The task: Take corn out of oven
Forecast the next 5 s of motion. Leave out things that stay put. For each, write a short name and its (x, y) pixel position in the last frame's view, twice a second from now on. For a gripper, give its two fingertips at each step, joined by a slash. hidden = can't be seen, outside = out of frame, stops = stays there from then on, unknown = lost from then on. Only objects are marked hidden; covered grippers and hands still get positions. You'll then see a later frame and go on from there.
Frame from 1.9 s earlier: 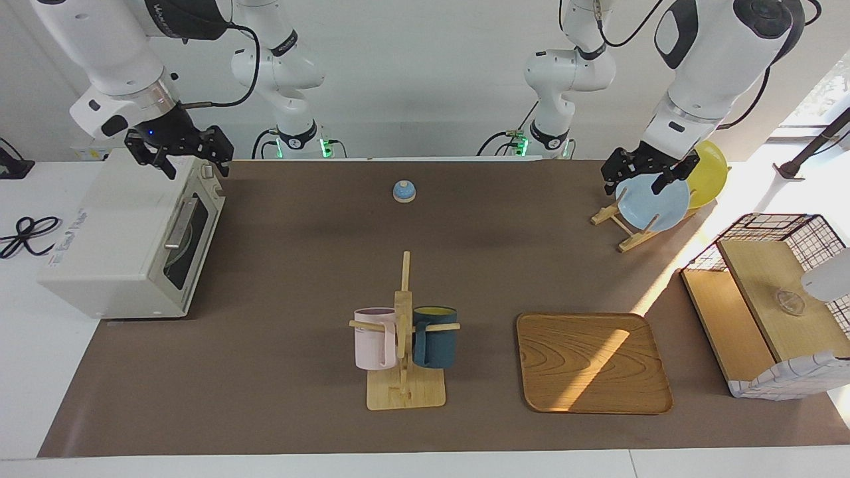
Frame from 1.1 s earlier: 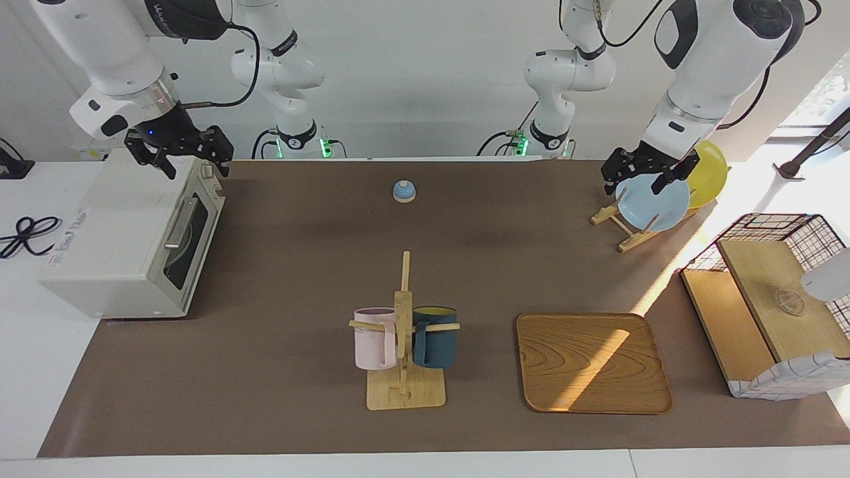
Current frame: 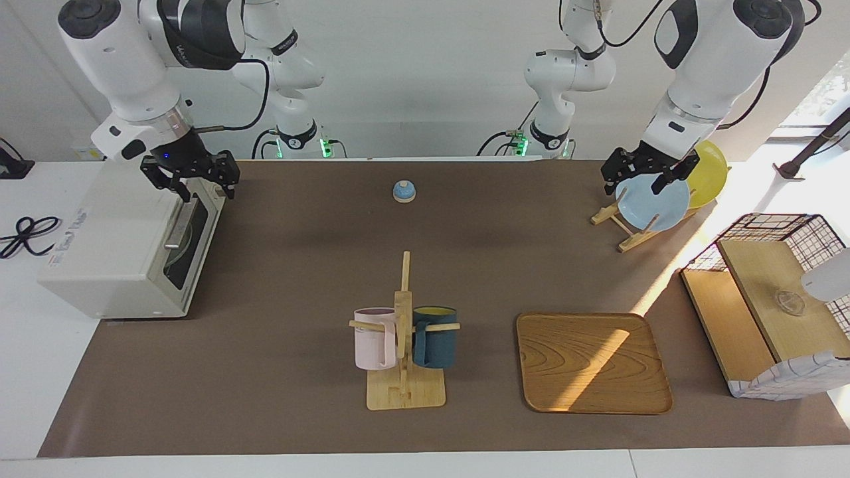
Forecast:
oven door with glass window: (187, 244) (187, 244) (187, 244) (187, 244) (187, 244) (187, 244) (195, 247) (208, 251) (222, 256) (230, 260) (232, 262)
yellow corn cob: hidden hidden hidden hidden hidden hidden hidden (171, 236) (180, 235) (188, 237) (194, 239)
robot's right gripper: (187, 198)/(230, 196) (201, 212)/(204, 211) (188, 216)/(188, 216) (183, 219)/(184, 219) (183, 219)/(183, 219) (184, 220)/(184, 220) (203, 223)/(203, 223) (242, 239)/(243, 239) (259, 250)/(259, 250) (269, 260)/(270, 260) (272, 257)/(281, 257)

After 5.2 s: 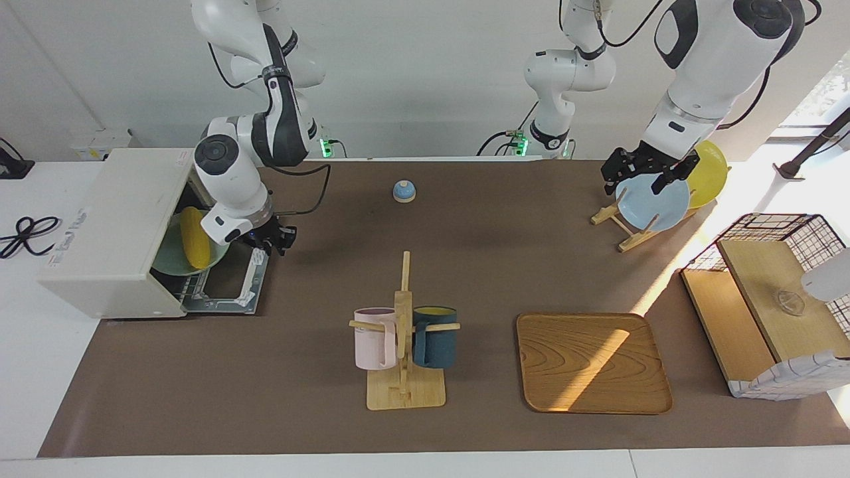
light green plate: (189, 244) (189, 244) (189, 244) (198, 248) (228, 252) (311, 249) (389, 257) (405, 260) stops
yellow corn cob: (195, 239) (195, 239) (195, 239) (203, 242) (230, 245) (308, 245) (385, 253) (404, 259) stops
robot's left gripper: (611, 192)/(655, 191) (611, 192)/(655, 191) (611, 192)/(655, 191) (611, 192)/(655, 191) (611, 192)/(655, 191) (611, 192)/(655, 191) (611, 192)/(655, 191) (611, 192)/(655, 191) (597, 196)/(640, 195) (488, 220)/(529, 222) (406, 250)/(442, 251)
robot's right gripper: (265, 250)/(280, 250) (224, 237)/(243, 238) (225, 243)/(239, 243) (226, 241)/(227, 241) (267, 238)/(268, 238) (350, 239)/(351, 239) (427, 255)/(428, 255) (434, 258)/(442, 260) (363, 257)/(380, 260) (303, 261)/(319, 265) (281, 262)/(281, 262)

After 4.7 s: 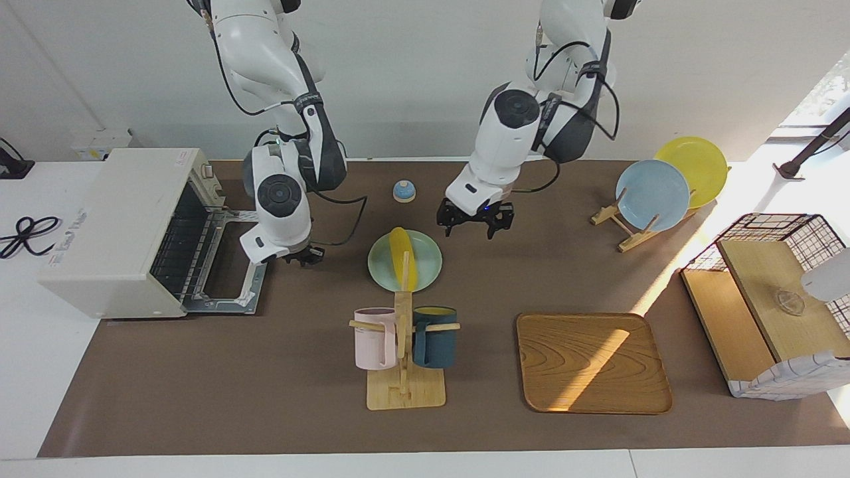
oven door with glass window: (232, 262) (232, 262) (232, 262) (226, 258) (211, 252) (188, 245) stops
yellow corn cob: (404, 259) (404, 259) (404, 259) (415, 258) (452, 256) (576, 294) (589, 343) (592, 359) stops
robot's left gripper: (449, 236)/(488, 238) (395, 256)/(430, 257) (387, 266)/(421, 266) (395, 268)/(414, 267) (463, 264)/(485, 261) (572, 305)/(593, 302) (585, 360)/(606, 358) (584, 367)/(609, 367) (602, 335)/(643, 336) (640, 226)/(686, 225) (629, 175)/(673, 174)
robot's right gripper: (289, 261)/(303, 264) (274, 262)/(275, 262) (270, 263)/(270, 263) (266, 257)/(266, 257) (226, 232)/(227, 232) (178, 220)/(179, 220) (171, 217)/(191, 216) (146, 187)/(195, 184) (165, 177)/(213, 176) stops

